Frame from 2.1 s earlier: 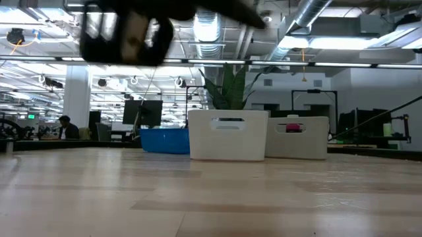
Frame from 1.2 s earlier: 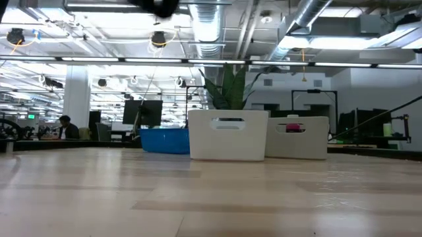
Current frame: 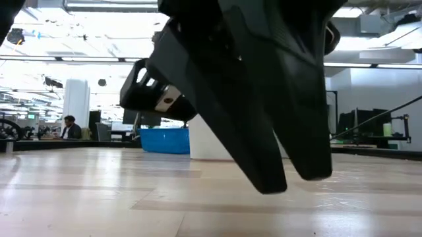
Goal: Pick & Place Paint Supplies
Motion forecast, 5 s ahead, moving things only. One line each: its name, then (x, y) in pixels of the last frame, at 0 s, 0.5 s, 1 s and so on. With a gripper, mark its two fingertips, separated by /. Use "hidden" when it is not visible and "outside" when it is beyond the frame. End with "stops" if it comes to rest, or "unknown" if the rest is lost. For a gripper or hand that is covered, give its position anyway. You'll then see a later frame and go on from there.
black-handled paintbrush: hidden hidden hidden hidden (53, 221) (59, 203) (59, 203) (59, 203) (59, 203) (59, 202) (60, 179)
robot's left gripper: (270, 183)/(302, 170) (240, 213)/(269, 204) outside outside (170, 209)/(170, 209) (178, 139)/(178, 139) (166, 132)/(181, 115) (158, 152)/(168, 138) (141, 192)/(149, 188) (146, 222)/(148, 223) (148, 182)/(148, 182)

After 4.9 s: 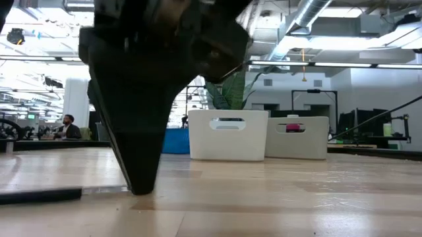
black-handled paintbrush: (58, 196) (66, 115) (121, 92) (146, 93) (171, 93) (171, 103) (171, 112) (174, 117) (175, 121) (174, 126) hidden
robot's left gripper: (144, 192)/(144, 193) (158, 112)/(158, 112) (145, 84)/(145, 84) (170, 82)/(170, 82) (170, 82)/(170, 82) (163, 98)/(163, 98) (158, 104)/(158, 104) (167, 115)/(167, 115) (165, 118)/(165, 118) (163, 125)/(164, 124) (165, 117)/(170, 108)
robot's right gripper: outside outside outside (305, 3)/(309, 14) (296, 12)/(307, 22) (293, 13)/(305, 22) (289, 11)/(301, 21) (285, 13)/(296, 23) stops

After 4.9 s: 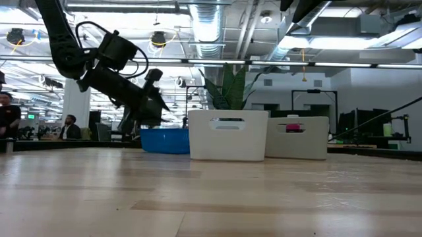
robot's left gripper: (164, 120)/(168, 111) (177, 110)/(180, 103) (183, 113)/(183, 113) (184, 118)/(184, 118) (188, 123)/(188, 123) (183, 128)/(183, 128) (179, 130)/(179, 130) (182, 95)/(182, 95) (179, 28)/(179, 28) (138, 30)/(138, 30) outside
robot's right gripper: (285, 14)/(295, 24) (285, 14)/(295, 24) (283, 12)/(293, 22) (284, 11)/(294, 22) (286, 6)/(295, 18) (288, 3)/(297, 16) (288, 3)/(297, 15) (287, 2)/(296, 15) (284, 4)/(293, 16) (281, 9)/(290, 20) (279, 10)/(287, 21)

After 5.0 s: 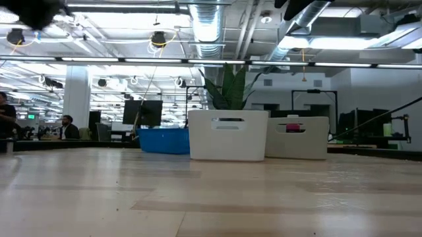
red paint bottle: hidden hidden hidden hidden hidden (135, 4) (169, 3) (183, 2) stops
robot's left gripper: outside outside outside outside outside (62, 41)/(67, 13) (189, 3)/outside outside outside stops
robot's right gripper: (279, 10)/(287, 21) (281, 6)/(287, 18) (279, 6)/(284, 18) (280, 5)/(285, 18) (280, 5)/(285, 18) outside outside outside outside outside outside

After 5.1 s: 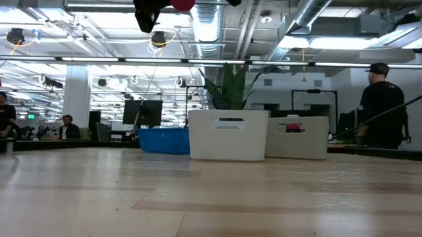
red paint bottle: (183, 0) (220, 12) (263, 20) (315, 19) (330, 60) (326, 96) (314, 109) (306, 117) (307, 123) (308, 129) (309, 133)
robot's left gripper: outside (167, 41)/(161, 2) (145, 51)/(135, 17) (151, 53)/(144, 25) (157, 51)/(152, 24) (158, 52)/(155, 26) (161, 50)/(159, 23) (161, 50)/(160, 23) (161, 49)/(162, 21) stops
robot's right gripper: outside outside (250, 1)/(254, 9) outside (326, 43)/(333, 46) (322, 78)/(328, 80) (309, 88)/(314, 90) (300, 100)/(305, 101) (303, 113)/(307, 114) (306, 119)/(310, 120) (300, 113)/(309, 116)

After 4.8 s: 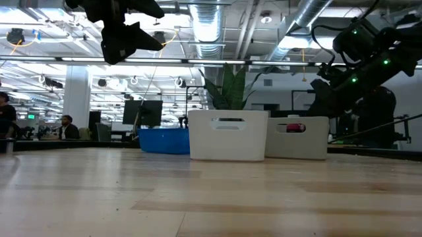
robot's left gripper: (162, 48)/(163, 19) (162, 47)/(163, 18) (170, 53)/(174, 32) (180, 51)/(186, 35) (192, 40)/(192, 39) (189, 11)/(189, 11) (130, 36)/(130, 36) (122, 38)/(122, 38) (107, 32)/(107, 32) (95, 47)/(95, 47) (98, 60)/(98, 60)
robot's right gripper: (305, 118)/(311, 120) (299, 103)/(307, 109) (304, 46)/(307, 60) (329, 50)/(328, 51) (343, 32)/(343, 32) (356, 30)/(356, 30) (352, 30)/(352, 30) (346, 19)/(346, 19) (346, 19)/(346, 19) (346, 19)/(346, 19) (345, 34)/(345, 34)

